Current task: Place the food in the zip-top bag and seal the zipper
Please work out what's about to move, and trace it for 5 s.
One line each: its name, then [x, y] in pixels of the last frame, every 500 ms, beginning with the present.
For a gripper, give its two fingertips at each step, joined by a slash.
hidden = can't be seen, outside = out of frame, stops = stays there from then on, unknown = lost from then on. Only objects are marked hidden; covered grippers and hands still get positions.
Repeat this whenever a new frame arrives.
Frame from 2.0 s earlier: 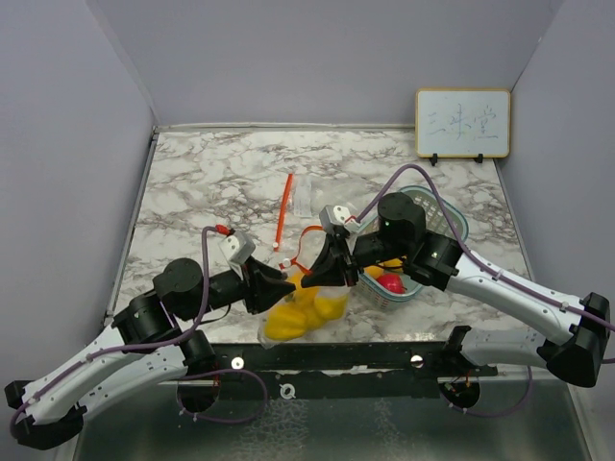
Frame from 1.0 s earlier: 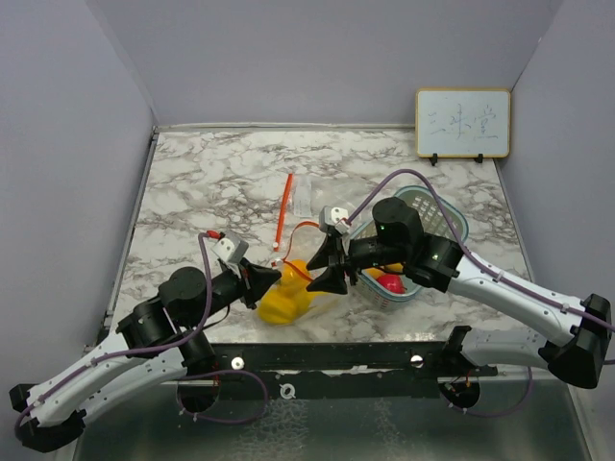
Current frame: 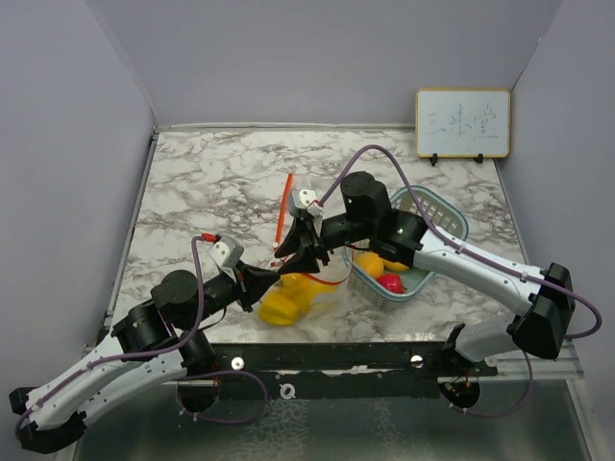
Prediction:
clear zip-top bag with orange zipper: [303, 287] [303, 287] [300, 289] [280, 286] [253, 280] [222, 269] [219, 247] [202, 234] [196, 230] stops
yellow bell pepper: [279, 308] [279, 308] [272, 311] [248, 302] [221, 296] [190, 293] [198, 275] [178, 240] [173, 228] stops
orange bell pepper: [294, 285] [295, 282] [291, 280] [273, 277] [245, 270] [210, 260] [208, 249] [203, 234] [199, 227] stops
yellow pear: [321, 286] [320, 287] [318, 302] [294, 304] [267, 296] [237, 280] [230, 269] [211, 251] [205, 245] stops
round yellow apple: [301, 299] [301, 299] [298, 304] [273, 302] [244, 296] [212, 288] [207, 273] [185, 258] [179, 254] stops
robot's left gripper: [280, 274]/[280, 274] [279, 274]/[279, 274] [271, 273]/[271, 273] [248, 264]/[248, 264] [197, 247]/[197, 247] [196, 238]/[196, 238] [175, 236]/[208, 223] [175, 233]/[209, 222] [182, 232]/[217, 224] [186, 232]/[220, 226] [214, 233]/[244, 230]
robot's right gripper: [278, 272]/[275, 258] [275, 268]/[274, 263] [278, 261]/[278, 258] [286, 256]/[286, 253] [309, 259]/[310, 256] [308, 240]/[324, 222] [278, 207]/[306, 189] [276, 210]/[301, 207] [273, 208]/[295, 207] [302, 216]/[304, 216] [297, 211]/[298, 211]

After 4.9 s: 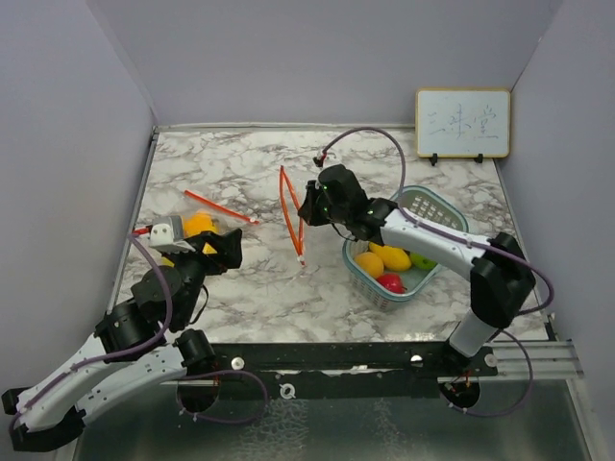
clear zip-top bag with orange zipper: [316, 217] [303, 221] [297, 230] [280, 228] [223, 222] [241, 234] [246, 235] stops
yellow mango: [390, 257] [390, 257] hidden [390, 257] hidden hidden hidden [391, 258] [396, 262] [401, 266] [401, 265]
red apple: [389, 285] [389, 285] [389, 285] [389, 285] [389, 285] [389, 285] [389, 285] [390, 286] [395, 288] [401, 290] [393, 291]
robot's left gripper: [208, 232]/[239, 229] [251, 233]/[276, 232] [267, 233]/[284, 231] [272, 238]/[272, 237] [214, 230]/[214, 230] [244, 244]/[244, 244] [257, 244]/[257, 244] stops
robot's right gripper: [299, 213]/[300, 213] [291, 221]/[292, 220] [288, 230]/[289, 229] [304, 224]/[305, 224] [355, 228]/[357, 228] [347, 231]/[379, 232] [383, 250]/[416, 257] [365, 253]/[392, 256] [387, 252]/[392, 252] [386, 256]/[417, 262] [384, 259]/[404, 262]

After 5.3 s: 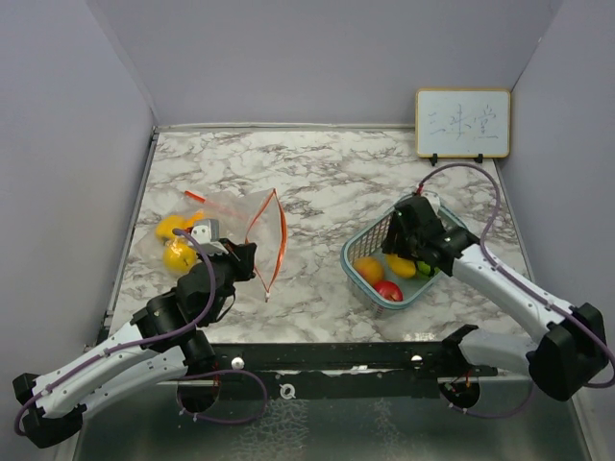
clear zip-top bag with orange zipper: [249, 235] [260, 240] [274, 245] [287, 250] [280, 256] [275, 250] [275, 252] [277, 254] [279, 255] [287, 269] [289, 271]
yellow mango: [400, 263] [371, 249] [336, 242] [301, 235] [302, 236] [300, 243] [300, 241] [309, 239] [320, 238] [297, 231] [287, 245]
green apple: [426, 265] [414, 269] [405, 270] [397, 270] [402, 264] [403, 263] hidden hidden hidden hidden [398, 272]
robot's left gripper: [254, 243]/[254, 243] [260, 244]/[260, 244] [275, 241]/[275, 241] [285, 246]/[285, 246] [286, 247]/[286, 247] [284, 243]/[284, 243] [286, 242]/[286, 242] [295, 256]/[295, 256] [285, 266]/[285, 266] [288, 261]/[288, 261] [288, 259]/[288, 259]
robot's right gripper: [387, 245]/[409, 249] [335, 228]/[347, 221] [294, 240]/[300, 235] [294, 227]/[298, 223] [289, 220]/[300, 219] [285, 237]/[304, 233] [282, 230]/[303, 226] [291, 219]/[314, 219] [307, 222]/[329, 221] [284, 222]/[304, 221] [280, 231]/[300, 232]

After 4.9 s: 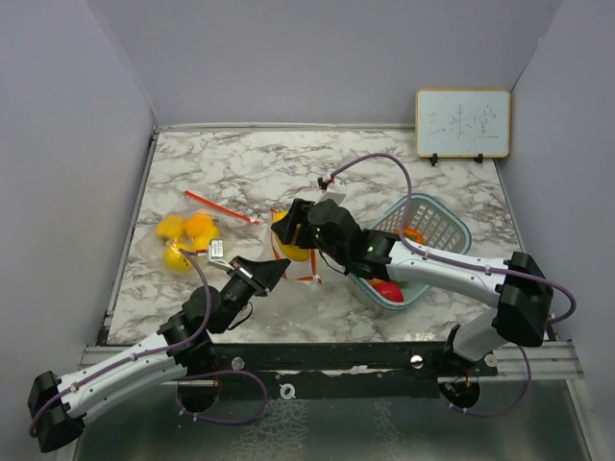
clear zip-top bag with orange zipper: [289, 271] [287, 271] [286, 267] [291, 256] [293, 256] [293, 255] [292, 255] [291, 257] [284, 262] [282, 263] [290, 250]
yellow mango: [291, 236] [275, 272] [270, 286] [285, 269] [283, 276] [292, 263] [290, 267] [291, 270] [273, 283] [265, 289] [292, 257]
orange peach: [370, 272] hidden [370, 272] [370, 272] [370, 272] hidden [348, 217] [277, 239] [290, 244] [289, 263] [297, 263]
red apple: [387, 292] [387, 292] [387, 292] [387, 292] [388, 292] [381, 286] [369, 282] [358, 264] [356, 265] stops
orange persimmon with green top: [408, 241] [408, 241] [408, 241] hidden hidden [401, 237] [394, 240] hidden hidden [394, 233] hidden
light teal plastic basket: [406, 253] [406, 253] [406, 253] [406, 253] [406, 253] [397, 248] [389, 248] stops
robot's left gripper: [289, 259]/[289, 259] [286, 257]/[286, 257] [285, 258]/[285, 258] [288, 250]/[288, 250] [292, 254]/[292, 254] [292, 255]/[292, 255] [291, 256]/[291, 256] [291, 258]/[291, 258] [281, 256]/[281, 256] [285, 256]/[285, 256] [281, 249]/[281, 249]
robot's right gripper: [277, 225]/[297, 227] [277, 242]/[305, 242] [280, 237]/[310, 234] [362, 243]/[398, 252] [368, 264]/[402, 271] [358, 270]/[372, 272] [344, 227]/[362, 224] [280, 248]/[289, 239] [300, 249]/[315, 242] [293, 253]/[319, 241] [318, 237]/[350, 229]

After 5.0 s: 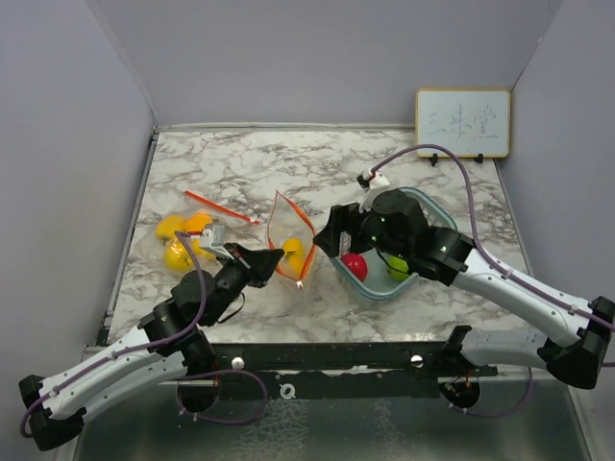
clear zip-top bag with orange zipper: [290, 250] [285, 258] [285, 254] [284, 253] [283, 254] [283, 254] [283, 254] [283, 254] [283, 254] [279, 258] [276, 264]
yellow mango: [292, 256] [273, 284] [276, 272] [276, 269] [276, 269] [276, 269] [276, 269] [276, 269] [276, 269] [269, 276] [261, 285]
orange peach: [297, 262] [281, 283] [284, 279] [284, 278] [283, 279] [283, 279] [283, 279] [283, 279] [283, 279] [279, 282] [274, 286]
red apple: [353, 267] [352, 267] [348, 265] [343, 263] [345, 265] [347, 265] [347, 258] [335, 235] [287, 237] [284, 240] [284, 246]
green apple: [399, 267] [397, 270] [390, 273] [388, 269] [386, 268] [383, 269] hidden [384, 264] [383, 264] hidden hidden
light teal plastic basket: [392, 246] [391, 246] [384, 247] [379, 246] stops
robot's right gripper: [316, 238]/[347, 229] [351, 262]/[387, 261] [339, 272]/[372, 270] [350, 260]/[360, 259] [334, 237]/[362, 231] [332, 264]/[363, 260] [333, 265]/[356, 264] [329, 243]/[349, 235] [280, 252]/[288, 239] [285, 239]/[305, 231] [281, 250]/[301, 238]

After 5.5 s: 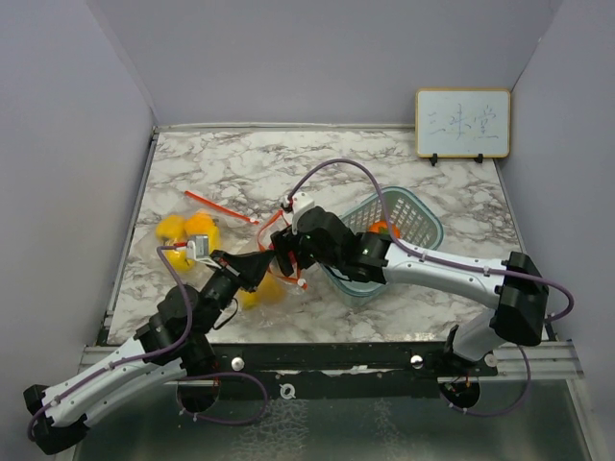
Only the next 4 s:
clear zip-top bag with orange zipper: [272, 270] [276, 265] [280, 263] [280, 268] [281, 261] [283, 259] [281, 256] stops
yellow mango: [253, 293] [260, 287] [265, 285] [269, 289] [279, 267] [280, 257] [278, 258] [275, 259] [273, 260]
orange peach: [270, 290] [274, 284] [281, 280] [281, 294] [285, 279] [293, 278] [292, 277] [289, 274] [287, 274]
light teal plastic basket: [378, 245] [378, 245] [378, 245] [378, 245] [378, 245] [378, 245] [378, 245] [379, 242] [380, 233]
robot's left gripper: [272, 249]/[272, 249] [274, 255]/[274, 255] [273, 254]/[273, 254] [265, 252]/[265, 252] [239, 253]/[239, 253] [259, 263]/[259, 263] [259, 256]/[259, 256] stops
robot's right gripper: [274, 260]/[296, 244] [272, 260]/[300, 236] [278, 256]/[306, 230] [297, 246]/[303, 243] [326, 229]/[328, 229] [306, 247]/[340, 233] [368, 229]/[405, 234] [368, 236]/[402, 242] [385, 238]/[394, 240]

